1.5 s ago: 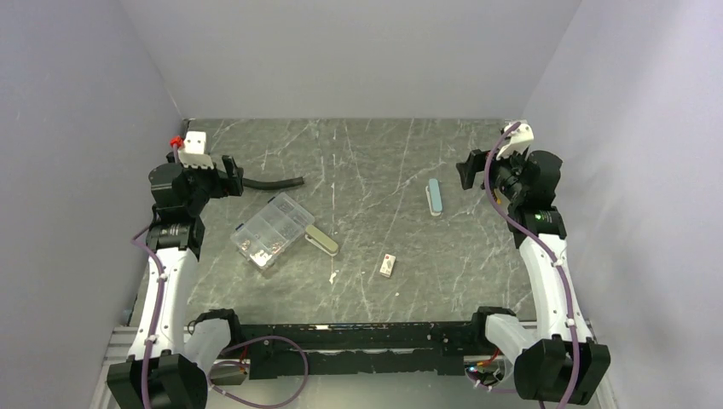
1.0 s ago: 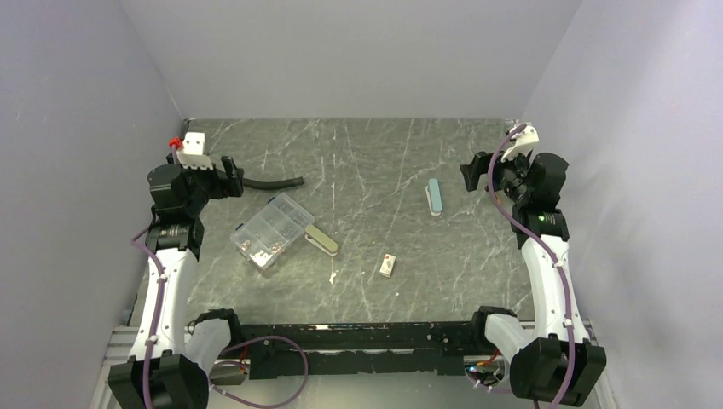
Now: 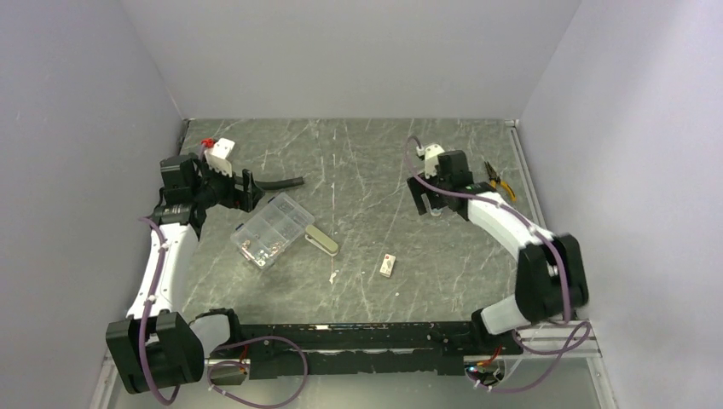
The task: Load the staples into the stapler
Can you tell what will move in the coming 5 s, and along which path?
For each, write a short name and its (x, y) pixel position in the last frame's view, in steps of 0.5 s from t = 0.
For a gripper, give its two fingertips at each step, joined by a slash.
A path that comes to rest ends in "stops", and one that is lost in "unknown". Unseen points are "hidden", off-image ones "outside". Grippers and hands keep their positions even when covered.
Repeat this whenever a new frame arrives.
light blue stapler: (434, 197) (431, 198) (427, 200) (424, 201) (398, 187) (390, 198) (389, 201) (389, 208) (389, 213) (386, 209) (383, 207)
robot's left gripper: (237, 181)/(263, 191) (243, 179)/(268, 190) (246, 176)/(271, 188) (277, 176)/(297, 192) (348, 182)/(356, 201) (368, 188)/(372, 207) (374, 200)/(375, 208) (373, 210)/(374, 217) (374, 209)/(376, 217) (377, 208)/(379, 215) (370, 208)/(373, 214)
robot's right gripper: (417, 203)/(442, 191) (420, 194)/(442, 186) (427, 193)/(441, 189) (419, 193)/(426, 189) (390, 182)/(394, 173) (383, 197)/(385, 188) (380, 200)/(382, 191) (385, 206)/(387, 197) (398, 212)/(401, 203) (407, 212)/(411, 203) (422, 203)/(431, 190)

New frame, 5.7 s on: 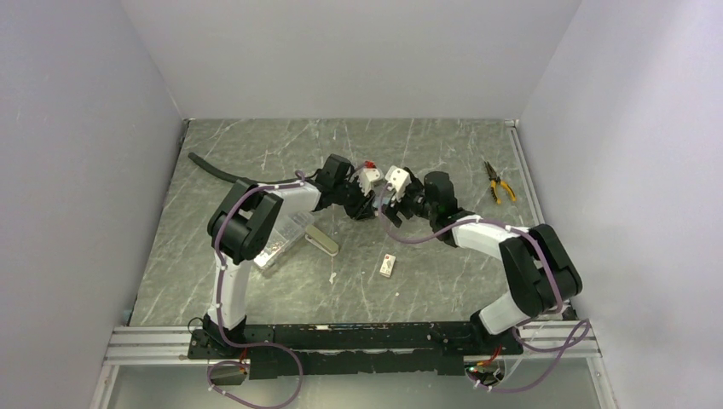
light blue stapler: (382, 206) (381, 205) (382, 204) (387, 200) (391, 197) (395, 194) (396, 193) (395, 192) (395, 192) hidden hidden
olive green stapler: (322, 241) (322, 241) (322, 241) (322, 241) (322, 241) (322, 241) (322, 241) (322, 241) (322, 241) (329, 235) (342, 223)
robot's left gripper: (371, 210)/(374, 216) (373, 211)/(376, 217) (372, 209)/(376, 214) (372, 205)/(376, 211) (371, 203)/(375, 209) (373, 202)/(377, 208) (374, 201)/(378, 208) (365, 195)/(376, 213) (307, 171)/(326, 191) (231, 188)/(256, 195) (237, 192)/(260, 199)
robot's right gripper: (380, 210)/(393, 186) (379, 208)/(390, 191) (386, 202)/(395, 194) (402, 192)/(413, 188) (406, 190)/(418, 189) (409, 190)/(422, 192) (409, 192)/(421, 190) (415, 193)/(432, 180) (357, 228)/(371, 205) (312, 236)/(324, 213) (314, 241)/(321, 228)

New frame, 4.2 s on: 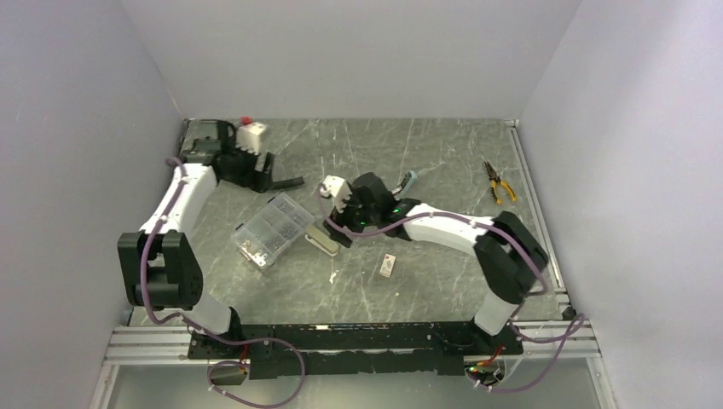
olive green stapler: (322, 241) (335, 229) (348, 218) (359, 210) (361, 212) (361, 217) (362, 217) (366, 216) (371, 215) (378, 222) (380, 225)
robot's left gripper: (250, 175)/(274, 185) (230, 188)/(255, 195) (254, 194)/(271, 204) (330, 197)/(335, 215) (346, 199)/(349, 217) (349, 196)/(351, 216) (349, 202)/(349, 223) (353, 213)/(353, 222) (356, 216)/(356, 218) (366, 221)/(367, 223) (374, 227)/(375, 229)
robot's right gripper: (330, 237)/(343, 212) (312, 241)/(324, 220) (322, 239)/(326, 230) (353, 207)/(355, 198) (355, 213)/(356, 203) (354, 218)/(355, 209) (355, 217)/(357, 208) (356, 216)/(357, 207) (367, 211)/(370, 201) (386, 217)/(389, 208) (401, 224)/(406, 212)

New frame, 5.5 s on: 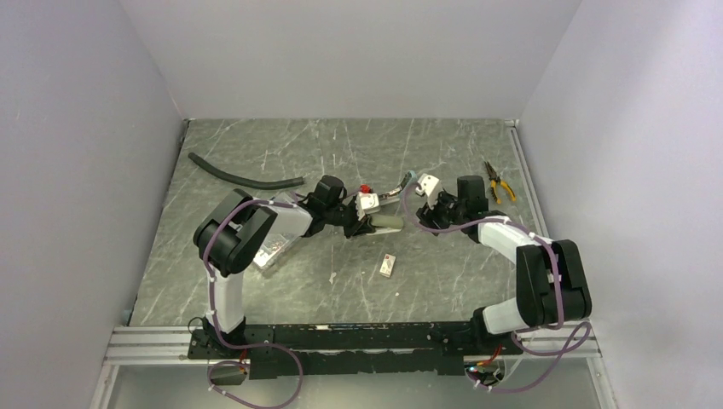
olive green stapler: (383, 225) (382, 225) (380, 225) (380, 225) (382, 225) (390, 222) (402, 219) (410, 215) (412, 210) stops
robot's left gripper: (373, 228)/(374, 230) (374, 228)/(375, 230) (375, 228)/(375, 230) (375, 228)/(375, 230) (375, 228)/(375, 230) (376, 226)/(377, 228) (387, 223)/(388, 225) (401, 216)/(402, 220) (393, 214)/(398, 229) (391, 215)/(396, 231) (397, 214)/(404, 225)
robot's right gripper: (419, 222)/(429, 207) (393, 221)/(406, 195) (378, 225)/(390, 200) (377, 222)/(390, 201) (390, 213)/(405, 194) (408, 207)/(427, 192) (421, 202)/(443, 187) (429, 197)/(453, 179) stops

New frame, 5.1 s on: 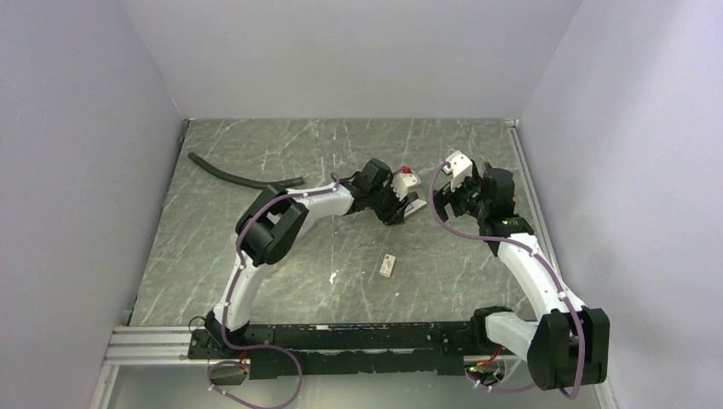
olive green stapler: (412, 204) (421, 208) (424, 211) (423, 211) (423, 212) (423, 212) (424, 210) (424, 205) (425, 214) stops
robot's left gripper: (399, 215)/(403, 222) (401, 218)/(403, 224) (398, 220)/(398, 226) (399, 221)/(399, 227) (399, 221)/(399, 227) (399, 220)/(399, 227) (395, 210)/(399, 232) (382, 214)/(388, 240) (369, 213)/(377, 237) (365, 212)/(374, 236) (356, 208)/(366, 232)
robot's right gripper: (431, 201)/(455, 182) (435, 198)/(461, 180) (447, 191)/(476, 178) (428, 193)/(453, 185) (423, 195)/(442, 189) (429, 189)/(436, 187) (435, 187)/(443, 185) (435, 182)/(443, 179) (438, 192)/(445, 189) (434, 200)/(449, 193) (434, 189)/(462, 175)

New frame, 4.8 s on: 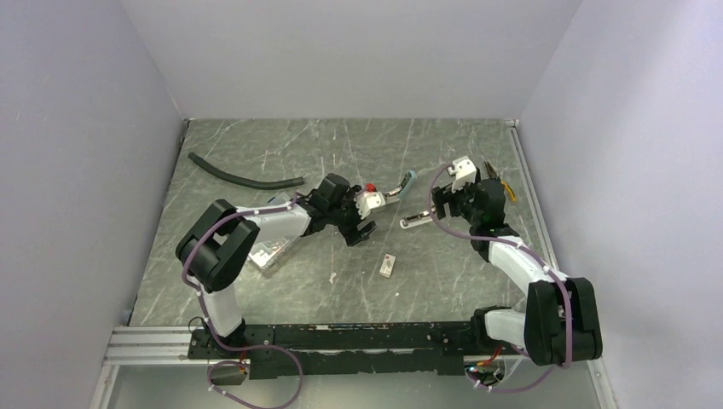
robot's left gripper: (359, 213)/(368, 236) (348, 203)/(360, 227) (354, 216)/(362, 241) (332, 173)/(347, 203) (336, 196)/(350, 223) (367, 238)/(379, 262) (376, 251)/(395, 270) (378, 254)/(389, 267) (361, 244)/(372, 269) (369, 248)/(377, 270) (372, 255)/(373, 259)
robot's right gripper: (434, 196)/(459, 184) (434, 187)/(463, 169) (438, 196)/(468, 178) (438, 198)/(468, 180) (436, 203)/(465, 185) (435, 205)/(464, 186) (439, 204)/(469, 186) (440, 204)/(470, 186) (437, 206)/(466, 188) (437, 207)/(465, 189) (433, 208)/(460, 191)

